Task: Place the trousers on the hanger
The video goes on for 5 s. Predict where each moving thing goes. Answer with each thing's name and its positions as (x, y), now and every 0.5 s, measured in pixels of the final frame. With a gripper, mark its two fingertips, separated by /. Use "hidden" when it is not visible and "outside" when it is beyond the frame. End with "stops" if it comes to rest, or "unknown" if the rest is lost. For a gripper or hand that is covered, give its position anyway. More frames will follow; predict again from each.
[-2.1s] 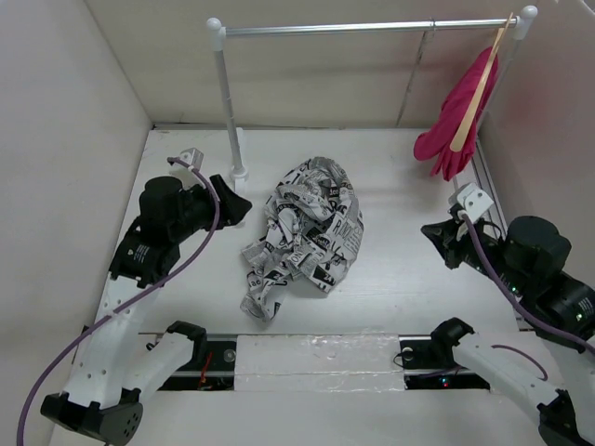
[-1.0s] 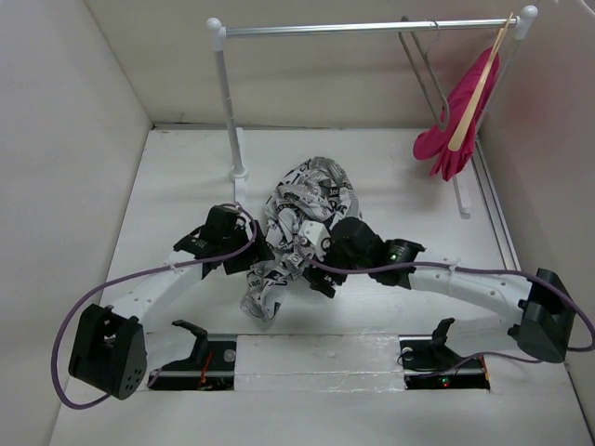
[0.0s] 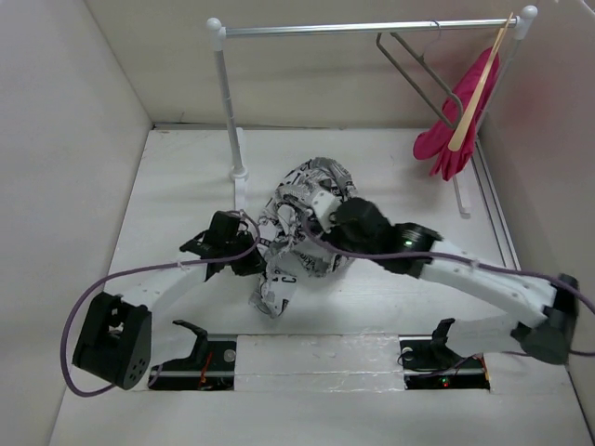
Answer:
newspaper-print trousers: (306, 229) (323, 235) (327, 249) (321, 262) (314, 259) (306, 257) (309, 252) (313, 250) (319, 250) stops
robot's left gripper: (265, 268)/(268, 266) (217, 197)/(220, 195) (167, 171)/(171, 168) (174, 196)/(198, 181) (256, 225)/(283, 220) (284, 271)/(301, 272) (309, 296)/(312, 296) (270, 221)/(295, 212) (188, 235)/(206, 216) (194, 230)/(208, 211) (198, 207)/(217, 191)
robot's right gripper: (333, 231)/(333, 231) (439, 225)/(439, 225) (453, 213)/(453, 213) (448, 203)/(462, 202) (441, 244)/(463, 250) (444, 234)/(448, 236) (455, 191)/(455, 191) (436, 204)/(436, 204) (363, 262)/(373, 256) (404, 256)/(418, 255) (417, 243)/(432, 246)

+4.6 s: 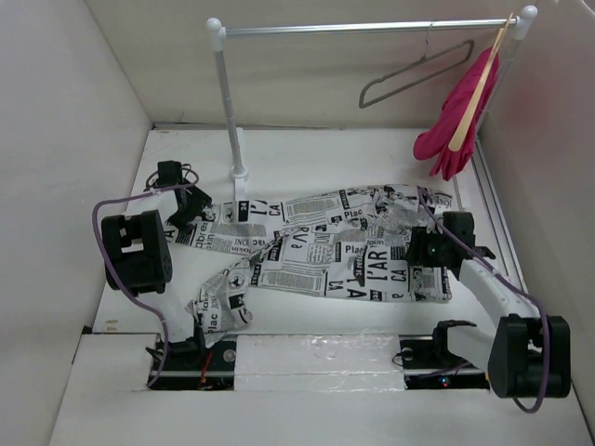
newspaper-print trousers: (319, 249) (320, 245) (311, 245) (310, 244) (307, 242) (307, 241) (307, 241) (307, 241) (314, 239) stops
robot's left gripper: (194, 226)/(208, 208) (207, 201)/(225, 189) (247, 269)/(269, 269) (242, 290)/(249, 290) (206, 215)/(209, 214) (204, 202)/(208, 201) (238, 280)/(251, 277) (244, 285)/(250, 284) (196, 211)/(199, 209) (143, 214)/(145, 211) (126, 213)/(139, 196)
robot's right gripper: (405, 257)/(420, 257) (417, 236)/(434, 239) (394, 244)/(401, 242) (372, 256)/(382, 249) (372, 257)/(382, 250) (380, 255)/(382, 253) stops

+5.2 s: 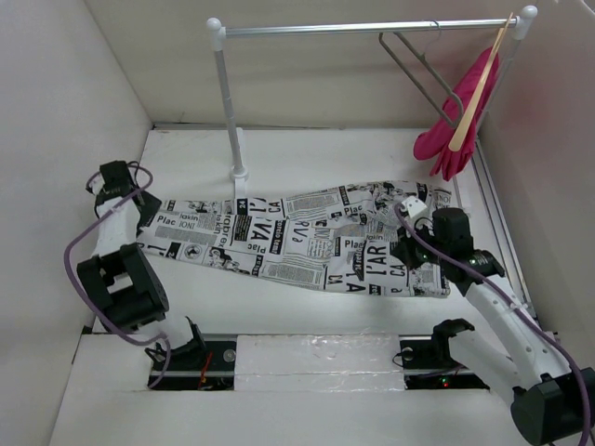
newspaper-print trousers: (314, 238) (313, 238) (313, 238) (313, 238) (318, 238) (318, 239) (324, 237) (333, 240) (332, 238) (333, 228) (335, 240)
robot's left gripper: (142, 229)/(155, 212) (142, 271)/(149, 250) (136, 260)/(138, 243) (139, 249)/(140, 246) (131, 230)/(132, 227) (150, 230)/(152, 227) (141, 217)/(143, 214) (153, 218)/(155, 216) (149, 211)/(151, 209) (126, 192)/(128, 189) (132, 223)/(134, 220)
robot's right gripper: (391, 252)/(391, 252) (408, 252)/(423, 250) (401, 258)/(412, 256) (401, 258)/(413, 256) (414, 254)/(427, 254) (446, 256)/(462, 262) (462, 259)/(462, 259) (465, 264)/(481, 273) (453, 281)/(454, 282) (503, 237)/(503, 237) (510, 245)/(510, 245)

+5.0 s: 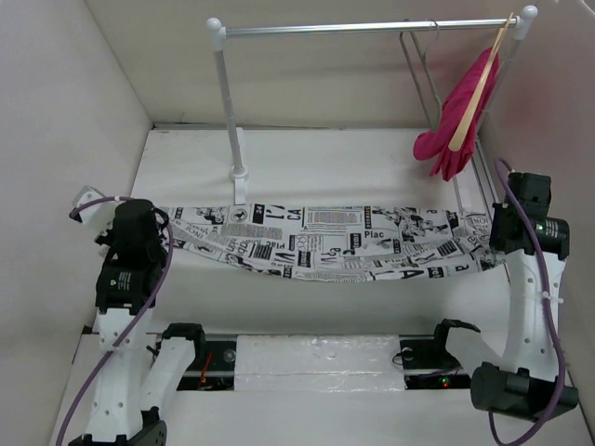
newspaper-print trousers: (336, 241) (336, 242) (325, 232) (321, 229) stops
robot's left gripper: (132, 223)/(134, 220) (163, 231)/(166, 229) (174, 190)/(177, 189) (165, 195)/(186, 182) (155, 236)/(162, 226) (150, 240)/(153, 234) (137, 246)/(140, 239) (146, 223)/(149, 215) (152, 232)/(155, 225) (153, 224)/(155, 219) (152, 220)/(153, 217)
robot's right gripper: (510, 245)/(510, 245) (491, 241)/(491, 241) (480, 211)/(480, 211) (470, 200)/(487, 206) (442, 218)/(442, 218) (415, 257)/(422, 257) (415, 261)/(422, 261) (413, 262)/(413, 262) (410, 262)/(411, 262) (403, 266)/(404, 266) (403, 263)/(404, 263)

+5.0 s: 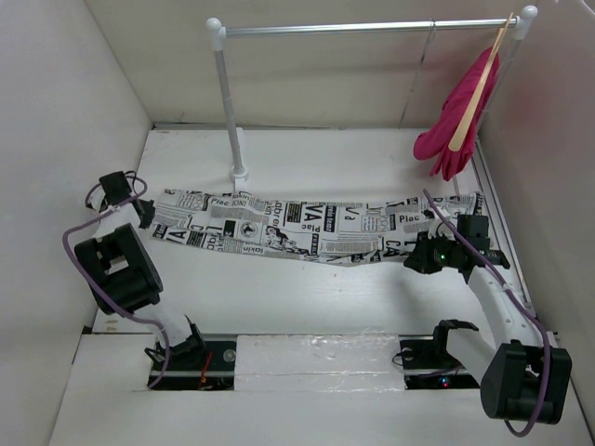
newspaper-print trousers: (321, 228) (321, 228) (321, 228) (321, 228) (321, 228) (321, 229) (325, 230) (325, 230) (327, 231) (328, 244) (328, 248)
robot's left gripper: (151, 217)/(151, 215) (148, 212)/(150, 206) (152, 223)/(155, 214) (151, 226)/(154, 217) (150, 220)/(151, 218) (139, 209)/(140, 206) (139, 255)/(146, 237) (210, 201)/(227, 185) (210, 228)/(223, 212) (185, 241)/(195, 223) (190, 242)/(203, 225)
robot's right gripper: (403, 263)/(404, 263) (402, 262)/(403, 262) (401, 259)/(401, 259) (399, 261)/(399, 261) (396, 259)/(396, 259) (399, 253)/(399, 253) (415, 245)/(420, 245) (429, 236)/(447, 238) (459, 251)/(473, 263) (475, 275)/(475, 275) (478, 266)/(494, 283)

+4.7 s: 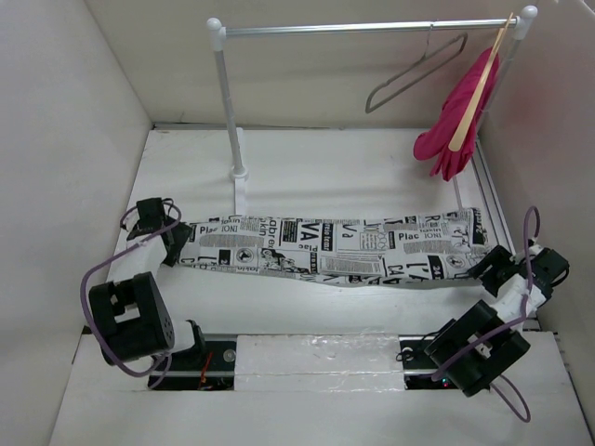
newspaper-print trousers: (328, 248) (328, 248) (327, 245) (328, 240) (361, 237) (360, 239) (328, 245) (288, 257) (278, 260) (272, 257) (267, 256)
robot's left gripper: (178, 255)/(188, 236) (235, 231)/(252, 218) (277, 254)/(298, 248) (286, 257)/(289, 257) (328, 268)/(330, 268) (382, 288)/(385, 288) (320, 218)/(323, 217) (177, 153)/(179, 150) (198, 198)/(204, 192) (209, 240)/(214, 235) (194, 258)/(197, 252)
robot's right gripper: (469, 270)/(485, 284) (472, 257)/(486, 275) (469, 252)/(470, 252) (463, 209)/(464, 209) (480, 189)/(481, 189) (463, 182)/(464, 182) (378, 178)/(379, 177) (228, 203)/(235, 198) (258, 247)/(260, 245) (335, 298)/(335, 298) (352, 292)/(352, 292)

